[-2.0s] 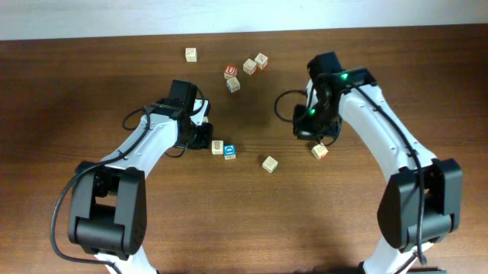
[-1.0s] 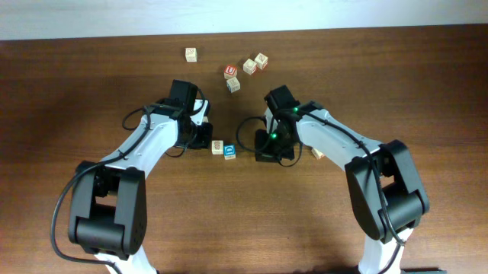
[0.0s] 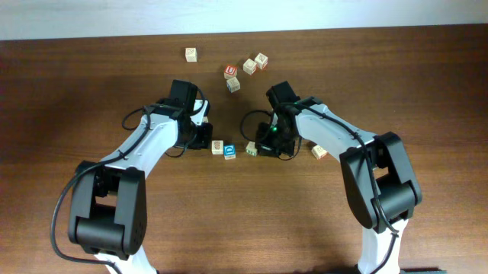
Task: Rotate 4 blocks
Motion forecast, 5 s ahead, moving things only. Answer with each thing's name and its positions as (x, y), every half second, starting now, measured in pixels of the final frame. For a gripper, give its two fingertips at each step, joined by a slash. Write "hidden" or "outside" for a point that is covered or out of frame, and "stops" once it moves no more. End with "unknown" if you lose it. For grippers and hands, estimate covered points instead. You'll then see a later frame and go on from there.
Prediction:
green letter block: (252, 148) (241, 145) (241, 145) (240, 145) (240, 145) (240, 145) (240, 145) (240, 145) hidden hidden (241, 145)
red letter block: (319, 151) (319, 151) (318, 151) (317, 151) (277, 146) (257, 147) (257, 147) (257, 147) hidden hidden (257, 147)
robot's left gripper: (203, 141)/(203, 141) (203, 141)/(203, 141) (204, 141)/(204, 141) (204, 141)/(204, 141) (204, 141)/(204, 141) (204, 142)/(204, 142) (198, 128)/(207, 129) (186, 126)/(196, 125) (186, 127)/(196, 126) (186, 127)/(196, 126) (173, 125)/(182, 124)
robot's right gripper: (259, 153)/(259, 153) (248, 149)/(248, 149) (284, 131)/(284, 131) (328, 151)/(328, 151) (284, 143)/(284, 143) (256, 144)/(256, 144) (242, 129)/(244, 129) (238, 145)/(240, 145) (243, 151)/(246, 151) (233, 133)/(241, 132) (231, 134)/(232, 134)

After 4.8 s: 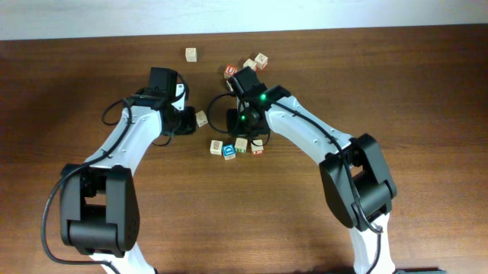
red letter block: (257, 147) (257, 147) (257, 147) (257, 147) (257, 147) (257, 147) (257, 147) (255, 147) (247, 148) stops
robot's left gripper: (181, 126)/(191, 125) (173, 127)/(181, 126) (174, 128)/(180, 127) (174, 128)/(180, 127) (174, 128)/(180, 127) (174, 129)/(180, 128) (179, 131)/(185, 130) (186, 134)/(189, 134) (194, 135)/(197, 135) (188, 125)/(191, 125) (179, 126)/(182, 125)
robot's right gripper: (232, 132)/(237, 132) (232, 140)/(232, 140) (236, 146)/(236, 146) (232, 156)/(233, 156) (228, 161)/(229, 161) (223, 156)/(224, 156) (256, 140)/(256, 140) (264, 145)/(264, 145) (251, 147)/(251, 147) (240, 128)/(241, 128) (235, 138)/(235, 138)

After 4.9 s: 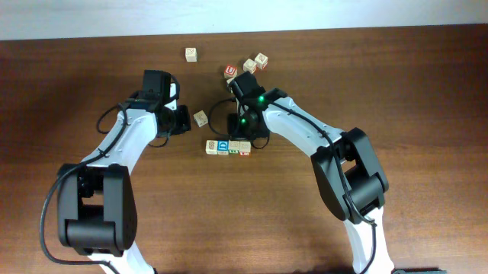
wooden block with picture: (211, 148) (211, 148) (211, 148) (213, 148) (213, 148) (211, 148) (208, 148) (209, 159) hidden hidden hidden
blue letter block: (223, 148) (223, 148) (223, 148) (224, 148) (225, 148) (223, 148) (219, 148) (212, 186) hidden hidden hidden
green letter block: (233, 148) (233, 148) (233, 148) (235, 148) (236, 148) (234, 148) (230, 148) (235, 161) hidden hidden hidden
red letter block: (245, 148) (245, 148) (245, 148) (246, 148) (247, 148) (245, 148) (241, 148) (232, 178) hidden hidden hidden
robot's left gripper: (179, 125)/(182, 124) (181, 131)/(181, 131) (196, 139)/(196, 139) (205, 145)/(205, 145) (209, 147)/(209, 147) (207, 146)/(207, 146) (204, 146)/(204, 146) (216, 146)/(216, 146) (193, 116)/(193, 116) (146, 103)/(146, 103) (146, 105)/(146, 105)
robot's right gripper: (234, 136)/(235, 136) (247, 123)/(249, 123) (260, 146)/(260, 146) (253, 146)/(253, 146) (254, 146)/(254, 146) (251, 145)/(251, 145) (247, 145)/(247, 145) (242, 152)/(242, 152) (251, 137)/(253, 137) (207, 203)/(209, 202) (219, 192)/(219, 192)

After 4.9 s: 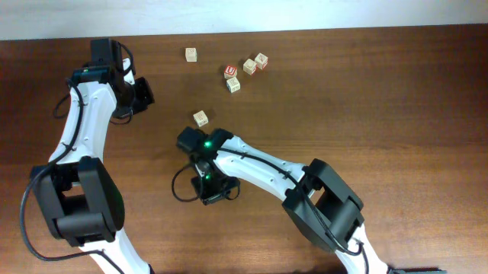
green letter block: hidden hidden hidden hidden (234, 163) hidden (230, 158) (222, 159) hidden hidden hidden
red letter block: hidden hidden (232, 180) (232, 180) (232, 180) hidden (229, 170) (225, 174) (222, 179) hidden hidden
robot's left gripper: (146, 105)/(146, 105) (146, 107)/(146, 107) (146, 107)/(146, 107) (146, 108)/(146, 108) (150, 108)/(150, 108) (152, 108)/(152, 108) (154, 107)/(154, 107) stops
robot's right gripper: (212, 202)/(213, 202) (217, 174)/(217, 174) (208, 188)/(208, 188) (213, 165)/(213, 165) (230, 160)/(231, 160) (232, 200)/(233, 200) (239, 164)/(239, 164) (229, 167)/(229, 167) (227, 166)/(227, 166) (221, 194)/(221, 194) (226, 171)/(226, 171)

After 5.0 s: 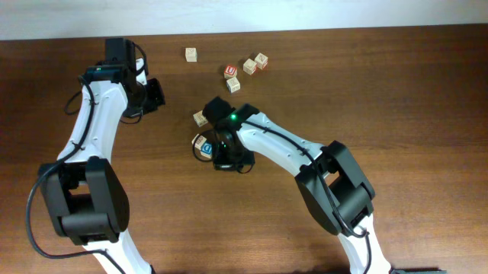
green letter block: hidden hidden hidden hidden (221, 134) (222, 134) (226, 134) (230, 135) (233, 135) hidden (234, 134)
robot's left gripper: (156, 105)/(156, 105) (156, 105)/(156, 105) (143, 103)/(143, 103) (144, 105)/(144, 105) (149, 108)/(149, 108) stops
robot's right gripper: (226, 170)/(227, 170) (221, 154)/(222, 154) (203, 164)/(203, 164) (209, 151)/(209, 151) (232, 124)/(232, 124) (222, 132)/(222, 132) (230, 130)/(230, 130) (249, 147)/(250, 147) (229, 157)/(229, 157) (231, 145)/(231, 145) (232, 122)/(232, 122)

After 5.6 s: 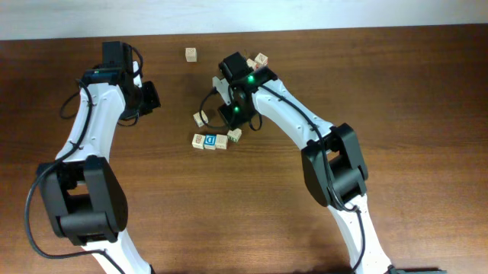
green letter block: (234, 135) (236, 142) (235, 144) (228, 142) stops
robot's left gripper: (149, 108)/(149, 108) (149, 108)/(149, 108) (149, 108)/(149, 108) (149, 108)/(149, 108) (149, 107)/(149, 107) (149, 107)/(149, 107) (149, 107)/(149, 107) (168, 136)/(168, 136) (185, 143)/(185, 143) (190, 148)/(190, 148) (192, 119)/(192, 119)
robot's right gripper: (230, 122)/(230, 122) (237, 131)/(237, 131) (249, 141)/(249, 141) (238, 142)/(238, 142) (211, 123)/(211, 123) (213, 130)/(214, 130) (214, 131)/(214, 131) (243, 135)/(243, 135) (234, 140)/(234, 140) (239, 134)/(239, 134) (243, 120)/(256, 118)

